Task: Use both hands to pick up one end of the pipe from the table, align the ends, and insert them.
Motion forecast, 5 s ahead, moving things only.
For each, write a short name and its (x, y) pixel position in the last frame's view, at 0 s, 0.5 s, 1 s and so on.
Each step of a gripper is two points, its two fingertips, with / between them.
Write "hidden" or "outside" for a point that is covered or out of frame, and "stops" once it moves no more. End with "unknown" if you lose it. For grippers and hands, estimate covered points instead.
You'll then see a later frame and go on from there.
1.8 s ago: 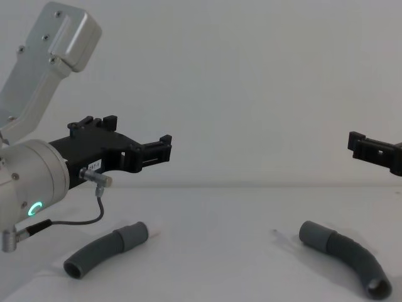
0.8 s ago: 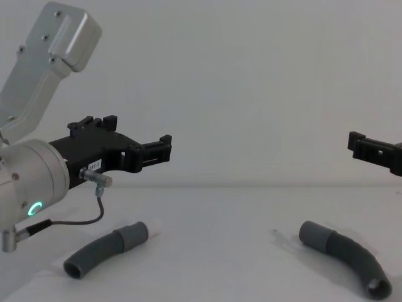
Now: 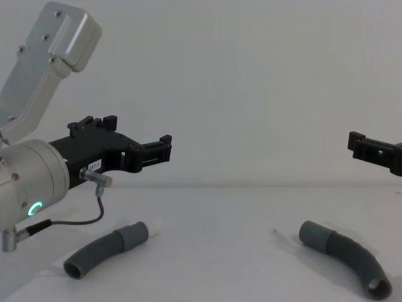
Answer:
robot's left gripper: (115, 119)/(167, 140) (102, 110)/(154, 133) (76, 114)/(124, 140) (80, 130)/(123, 157) (84, 161)/(123, 188) (90, 183)/(126, 210) (97, 197)/(132, 223) (102, 210)/(137, 235) (107, 215)/(143, 238) (109, 222)/(144, 246) (108, 225)/(144, 249)

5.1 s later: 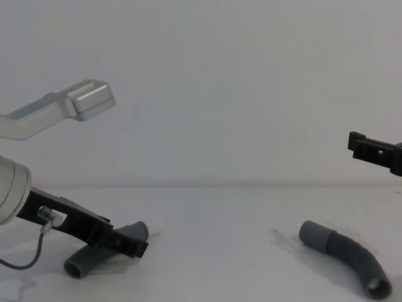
gray hose with white connector: (111, 245) (111, 245) (111, 245) (118, 249) stops
robot's left gripper: (108, 224)/(144, 248) (110, 225)/(147, 248) (114, 228)/(151, 249) (123, 233)/(144, 245) (126, 235)/(140, 243) stops
robot's right gripper: (352, 139)/outside (352, 139)/outside (352, 139)/outside (352, 139)/outside (352, 139)/outside (352, 140)/outside (335, 168)/(389, 157) (315, 227)/(363, 208) (318, 267)/(360, 241) (324, 262)/(363, 233) (320, 256)/(359, 229)

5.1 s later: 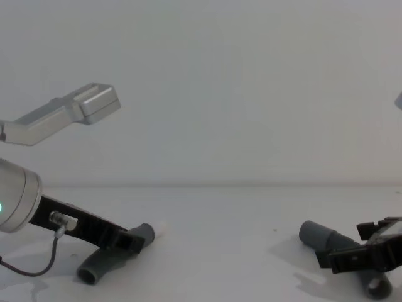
gray hose with white connector: (118, 250) (118, 250) (118, 250) (118, 250) (118, 250) (118, 250) (122, 239) (132, 210) (144, 190) (153, 186) (163, 191)
gray hose with gray socket: (349, 253) (349, 253) (349, 253) (348, 253) (345, 254) (344, 255) (342, 234) (341, 199) (347, 185) (356, 185) (357, 187)
robot's left gripper: (126, 235)/(140, 243) (126, 235)/(140, 243) (126, 235)/(140, 243) (126, 235)/(140, 243) (126, 235)/(140, 243) (126, 235)/(140, 243) (128, 230)/(142, 238) (139, 196)/(152, 204) (154, 176)/(165, 186) (165, 170)/(172, 182) (178, 177)/(182, 190)
robot's right gripper: (320, 257)/(358, 230) (319, 260)/(357, 237) (315, 262)/(353, 239) (317, 261)/(347, 243) (326, 256)/(340, 248) (328, 256)/(339, 250) (326, 241)/(337, 235) (324, 196)/(334, 190) (329, 185)/(336, 177) (342, 189)/(345, 180) (343, 192)/(345, 182)

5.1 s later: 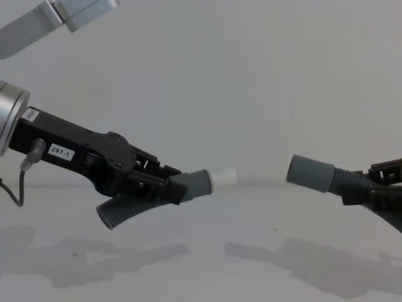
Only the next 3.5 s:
gray hose with white connector: (165, 193) (174, 193) (178, 192) (180, 191) (181, 191) (182, 192) (184, 194) (185, 196)
gray hose with gray socket: (356, 188) (350, 194) (342, 199) (335, 202) (330, 202) (326, 200) (323, 198) (322, 198)
robot's left gripper: (180, 179)/(184, 191) (188, 180)/(191, 194) (192, 179)/(194, 192) (194, 177)/(196, 191) (195, 178)/(197, 191) (196, 179)/(198, 192) (200, 181)/(201, 194) (200, 185)/(200, 198)
robot's right gripper: (342, 193)/(344, 183) (336, 199)/(337, 189) (327, 204)/(328, 194) (319, 208)/(320, 197) (312, 206)/(314, 195) (307, 204)/(309, 193) (304, 204)/(305, 193) (303, 203)/(304, 192)

